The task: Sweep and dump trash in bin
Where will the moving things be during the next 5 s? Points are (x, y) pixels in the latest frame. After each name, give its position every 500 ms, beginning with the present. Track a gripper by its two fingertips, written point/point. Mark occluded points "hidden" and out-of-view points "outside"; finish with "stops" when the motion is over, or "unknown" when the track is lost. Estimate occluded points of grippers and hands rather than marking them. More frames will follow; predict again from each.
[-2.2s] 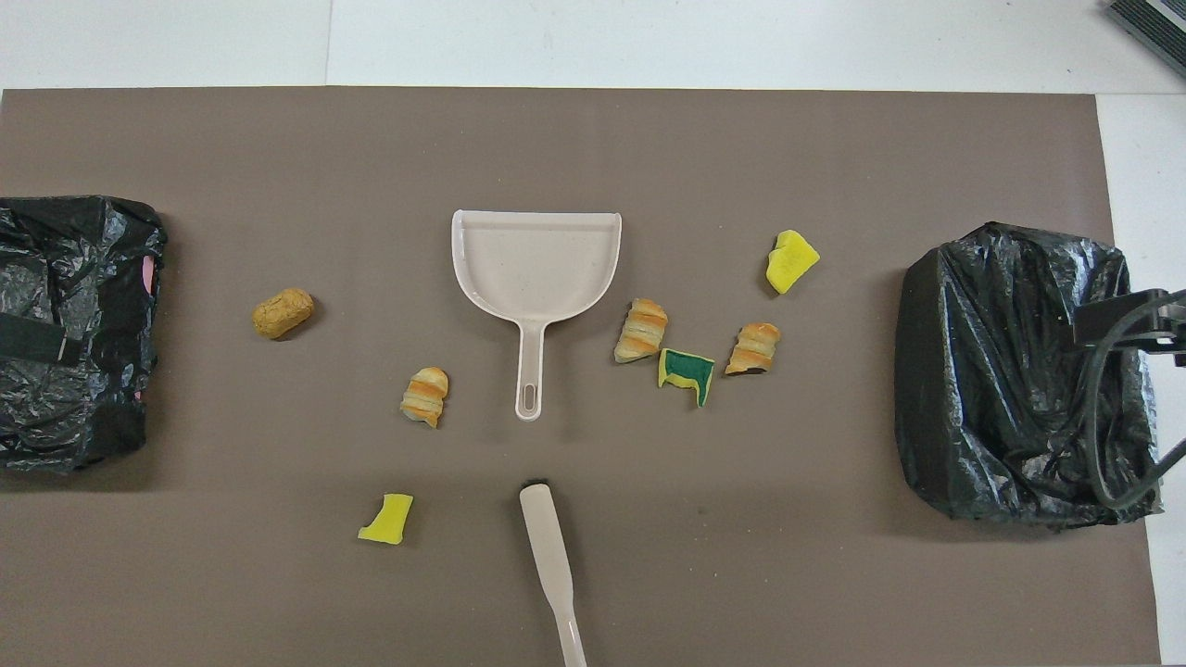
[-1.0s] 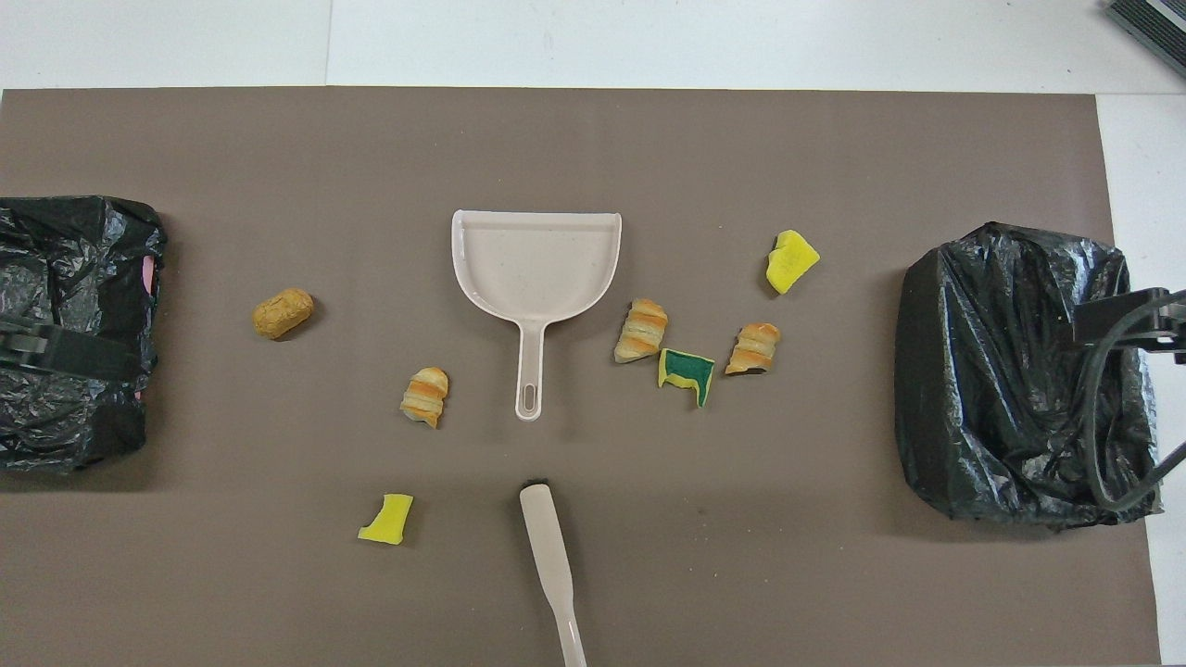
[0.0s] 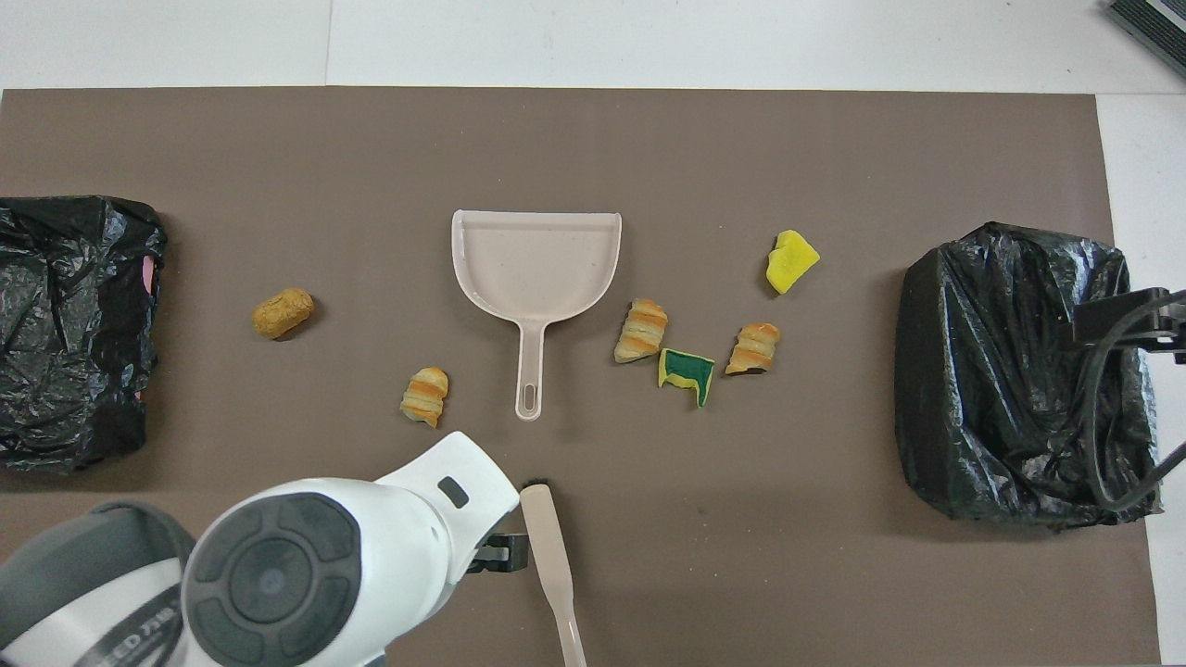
beige hand brush: (558, 585) (558, 585) (558, 585) (558, 585) (558, 585) (558, 585) (567, 583) (566, 583) (568, 591) (526, 592) (472, 591)
robot's left gripper: (495, 543)/(402, 541) (577, 605)/(493, 607) (612, 643)/(536, 643) (608, 645)/(535, 647) (589, 644)/(551, 649) (592, 642)/(556, 647) (578, 645)/(571, 646) (582, 647)/(568, 649) (592, 646)/(558, 651) (582, 647)/(563, 650) (517, 640)/(497, 647)
robot's right gripper: (1174, 348)/(1066, 338) (1174, 348)/(1066, 338) (1174, 348)/(1066, 338) (1174, 348)/(1066, 338) (1110, 330)/(1004, 328) (1068, 305)/(966, 301) (1057, 304)/(957, 300) (1045, 301)/(946, 299) (1043, 302)/(944, 300) (1035, 303)/(936, 302) (951, 289)/(862, 288)

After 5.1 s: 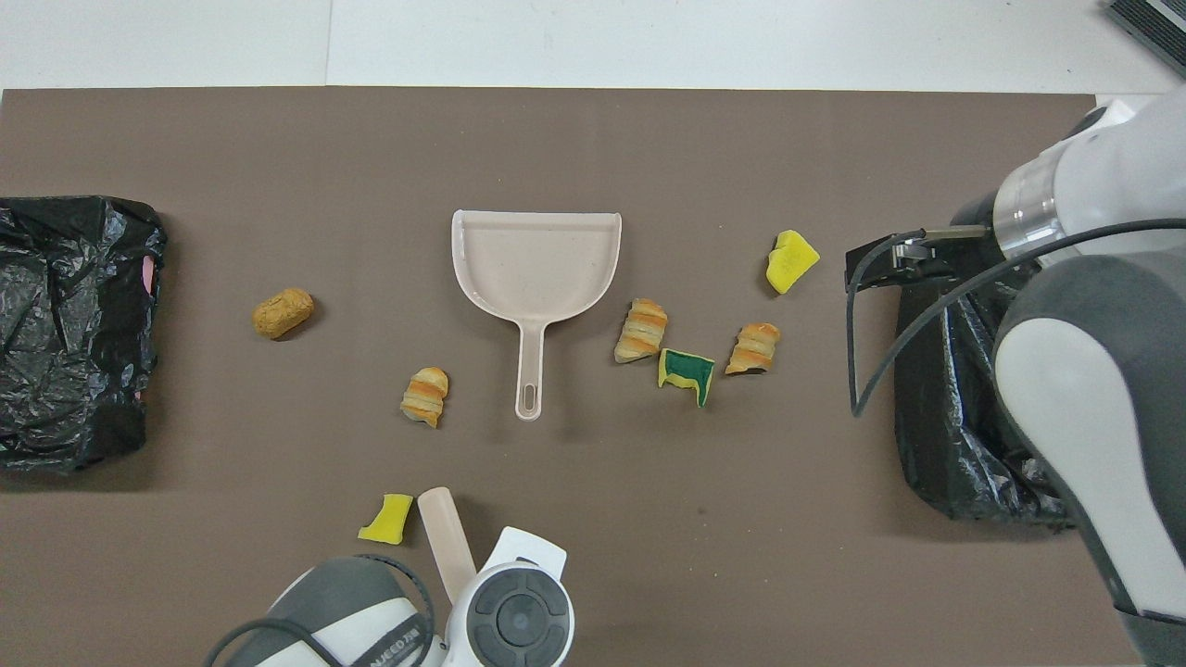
beige dustpan: (536, 282) (536, 282) (536, 282) (536, 282) (536, 282) (543, 277) (566, 277) (579, 314) (579, 358) (589, 371) (588, 372)
beige hand brush: (461, 591) (398, 589) (386, 578) (370, 515) (336, 424) (285, 378) (245, 362) (231, 356) (229, 362) (242, 371) (296, 389)
brown oval nugget: (282, 313) (282, 313) (282, 313) (282, 313) (282, 313) (282, 313) (282, 313) (282, 313) (286, 312) (298, 312) (346, 322)
yellow sponge scrap: (387, 521) hidden hidden hidden (389, 391) stops
robot's left gripper: (498, 636)/(477, 645) (432, 611)/(415, 627) (434, 597)/(421, 616) (433, 536)/(424, 555) (394, 413)/(388, 433) (340, 398)/(329, 417) (270, 386)/(252, 400) (245, 385)/(223, 392) (220, 395)/(199, 396) (260, 411)/(239, 410) (322, 431)/(302, 431)
robot's right gripper: (937, 282)/(850, 281) (794, 269)/(713, 264) (663, 299)/(587, 289) (597, 328)/(525, 313) (565, 366)/(507, 359) (553, 364)/(529, 362) (583, 358)/(558, 360) (654, 370)/(634, 388) (673, 365)/(665, 389) (694, 355)/(692, 379) (687, 356)/(686, 381)

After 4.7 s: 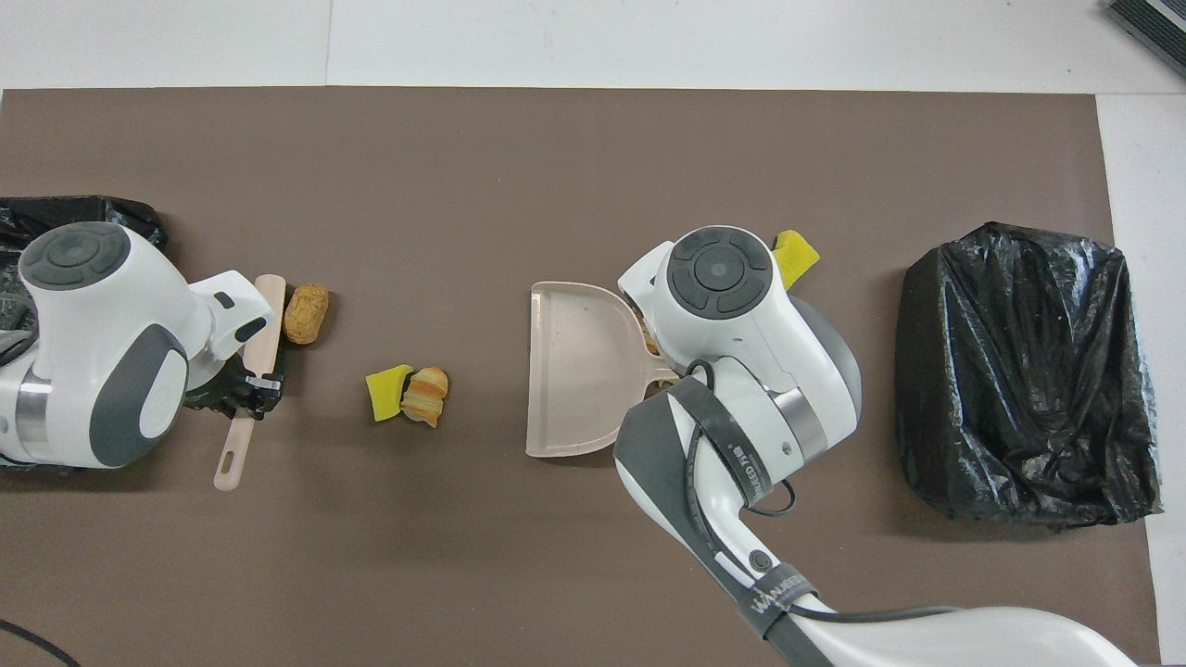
beige dustpan: (595, 371) (582, 374) (575, 391) (570, 406) (569, 408) (569, 407) (572, 402) (585, 388) (595, 381) (720, 337) (828, 333)
beige hand brush: (252, 376) (337, 402) (389, 412) (423, 421) (474, 436) (490, 431) (493, 434) (473, 449) (463, 470) (545, 593) (563, 623)
brown oval nugget: (306, 313) (383, 331) (434, 340) (466, 347) (520, 358) (574, 368) (576, 362) (592, 349) (602, 340) (730, 295) (832, 292)
striped croissant piece: (424, 396) (426, 396) (464, 403) (496, 412) (545, 423) (563, 430) (574, 427) (588, 414) (599, 405) (724, 365) (828, 364)
yellow sponge scrap: (387, 391) (391, 393) (430, 399) (462, 408) (512, 420) (532, 418) (539, 416) (545, 412) (554, 408) (681, 369) (784, 366)
robot's left gripper: (289, 422)/(269, 421) (353, 438)/(333, 438) (401, 445)/(382, 446) (452, 464)/(432, 465) (494, 467)/(474, 468) (511, 463)/(491, 465) (510, 464)/(491, 466) (479, 490)/(458, 493) (513, 572)/(491, 575) outside outside
robot's right gripper: (692, 356)/(691, 380) (679, 360)/(678, 384) (675, 379)/(674, 404) (669, 391)/(669, 415) (669, 391)/(669, 416) (667, 391)/(666, 415) (684, 376)/(684, 400) (699, 364)/(700, 389) (740, 345)/(742, 371) (854, 310)/(856, 336) (962, 312)/(965, 339)

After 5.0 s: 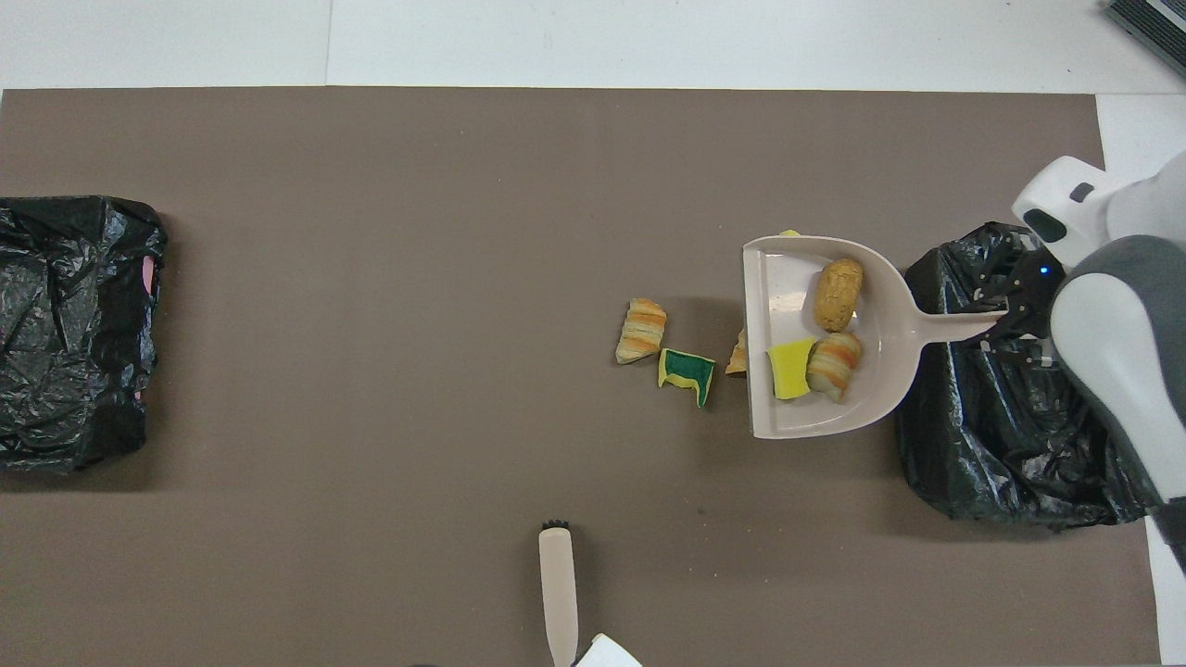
beige dustpan: (834, 333) (1011, 359) (1116, 367) (1134, 349) (1145, 361) (1172, 361) (1146, 354) (1033, 338) (917, 293) (821, 235) (704, 197)
brown oval nugget: (838, 293) (1009, 315) (1131, 326) (1132, 308) (986, 311) (982, 313) (982, 313) hidden hidden hidden hidden
striped croissant piece: (834, 365) (1005, 389) (1116, 396) (1119, 376) (1069, 389) (1072, 401) hidden (1079, 406) hidden hidden (1079, 406)
yellow sponge scrap: (789, 367) (961, 393) (1068, 398) (1067, 377) (1020, 372) (1031, 377) (1034, 380) hidden hidden hidden (1034, 380)
robot's left gripper: outside outside (607, 626)/(539, 637) (537, 445)/(466, 456) (422, 338)/(349, 339) (302, 252)/(217, 251) (181, 259)/(78, 250) (133, 308)/(17, 298) (91, 308)/outside (59, 324)/outside (57, 351)/outside
robot's right gripper: (970, 314)/(974, 340) (1159, 340)/(1164, 368) outside outside outside outside outside outside (1024, 296)/(1016, 324) (905, 263)/(890, 285) (772, 271)/(750, 285)

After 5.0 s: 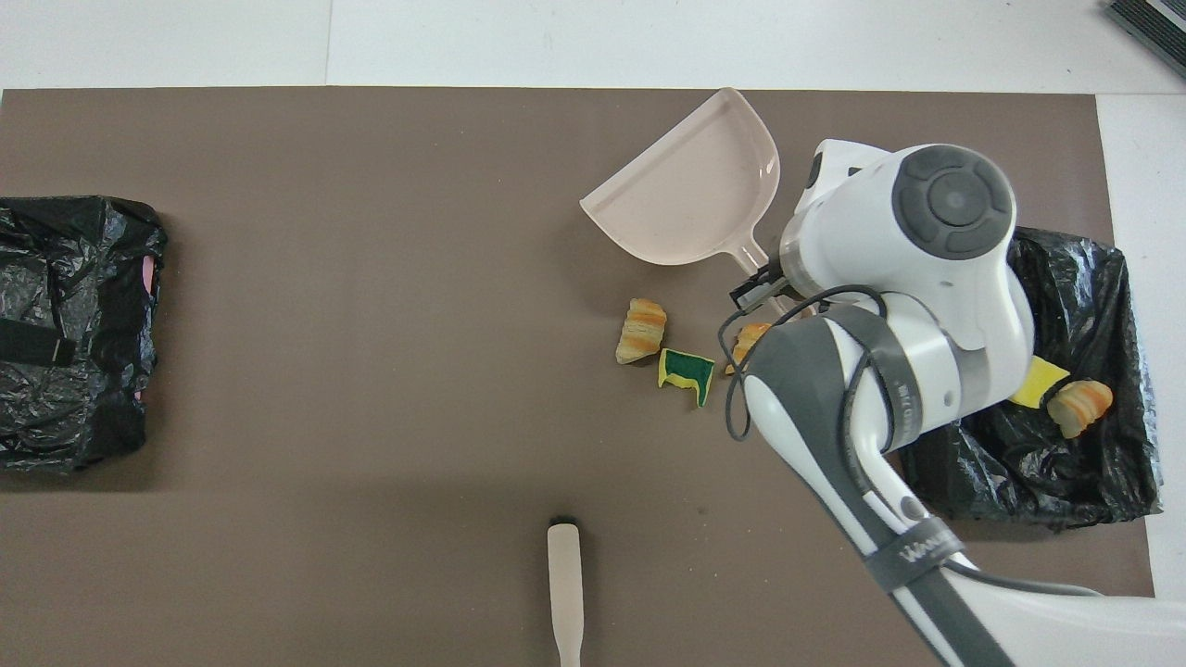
beige dustpan: (697, 195) (625, 193) (556, 204) (546, 209) stops
robot's left gripper: (58, 351)/outside (61, 351)/outside (60, 351)/outside (59, 352)/outside (58, 352)/outside (54, 323)/outside (85, 282)/outside (233, 207)/(135, 196) (385, 192)/(297, 185) (514, 223)/(437, 213) (567, 251)/(498, 245)
robot's right gripper: (762, 273)/(740, 286) (635, 288)/(610, 291) (558, 291)/(534, 290) (558, 289)/(529, 288) (573, 270)/(501, 266) (635, 302)/(555, 297) (649, 403)/(568, 399) (634, 498)/(557, 501) (592, 584)/(519, 584) (587, 657)/(518, 655) outside

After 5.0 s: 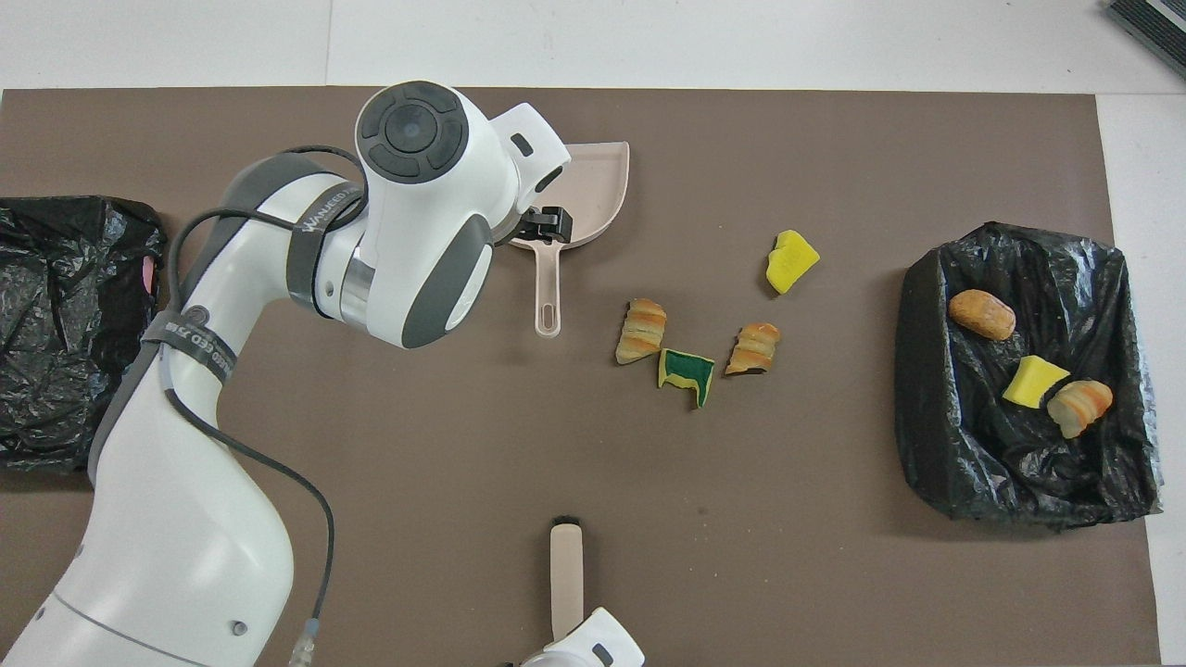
beige dustpan: (547, 209) (547, 209) (548, 202) (542, 200) (524, 249) (504, 296) (506, 338) (525, 365) (531, 370) stops
beige hand brush: (567, 619) (572, 619) (623, 608) (716, 562) (820, 472) (884, 392) (868, 333) (820, 316) (778, 331) (709, 353) (591, 389)
yellow sponge chunk: (791, 261) (791, 261) (791, 261) (791, 261) (791, 261) (791, 261) (791, 261) (769, 262) (728, 270) (663, 285) (549, 313)
striped croissant piece: (752, 348) (752, 348) (752, 348) (752, 348) (752, 348) (752, 348) (752, 348) (751, 349) (736, 359) (687, 370) (560, 380)
robot's left gripper: (571, 253)/(503, 247) (578, 252)/(512, 247) (559, 249)/(528, 247) (540, 246)/(515, 241) (485, 291)/(465, 274) (448, 325)/(439, 301) (434, 353)/(429, 328) (447, 381)/(444, 356) (454, 392)/(451, 368) stops
robot's right gripper: outside outside (626, 664)/(606, 662) (732, 624)/(710, 624) (839, 517)/(818, 521) (910, 425)/(891, 428) (887, 361)/(869, 365) (838, 345)/(820, 350) (768, 372)/(750, 375) (673, 407)/(656, 410) (603, 433)/(586, 435)

